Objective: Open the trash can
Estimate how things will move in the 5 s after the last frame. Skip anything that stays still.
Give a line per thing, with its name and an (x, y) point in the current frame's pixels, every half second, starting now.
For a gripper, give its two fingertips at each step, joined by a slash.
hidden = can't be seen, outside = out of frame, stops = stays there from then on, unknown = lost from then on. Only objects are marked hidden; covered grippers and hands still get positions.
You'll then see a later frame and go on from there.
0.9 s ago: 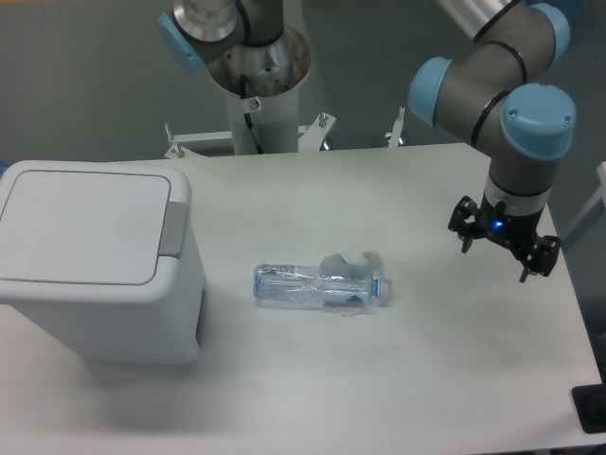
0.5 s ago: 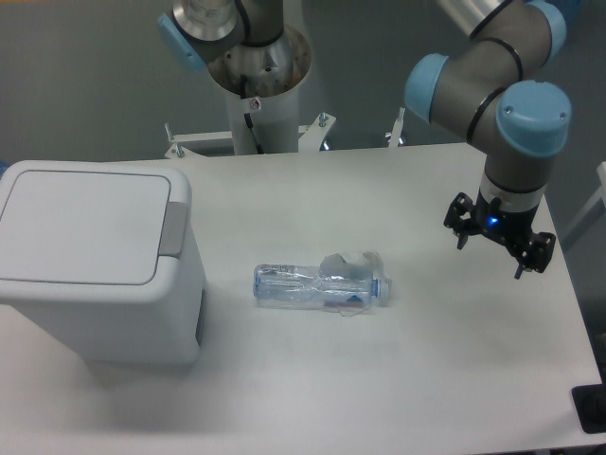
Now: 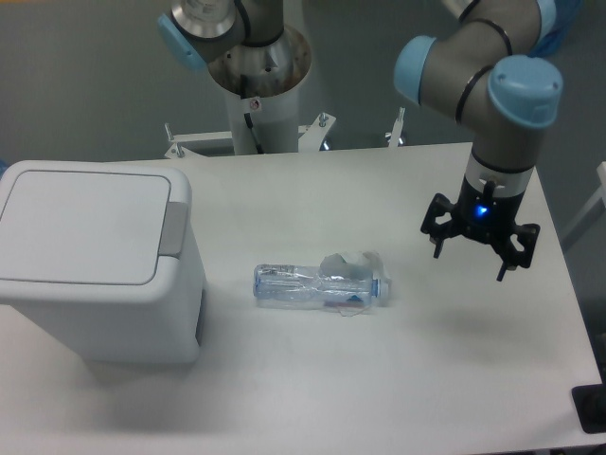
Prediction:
white trash can lid: (81, 227) (81, 227) (81, 227) (81, 227) (81, 227) (81, 227) (81, 227) (65, 217) (28, 194) (14, 191) (13, 198)
gripper: (497, 275)/(439, 254) (458, 284)/(394, 268) (346, 288)/(279, 263) (291, 272)/(221, 248) (262, 270)/(196, 245) (249, 256)/(182, 232) (243, 260)/(178, 236) (244, 260)/(178, 237) (244, 261)/(178, 238) (244, 261)/(178, 237) (322, 275)/(252, 257)

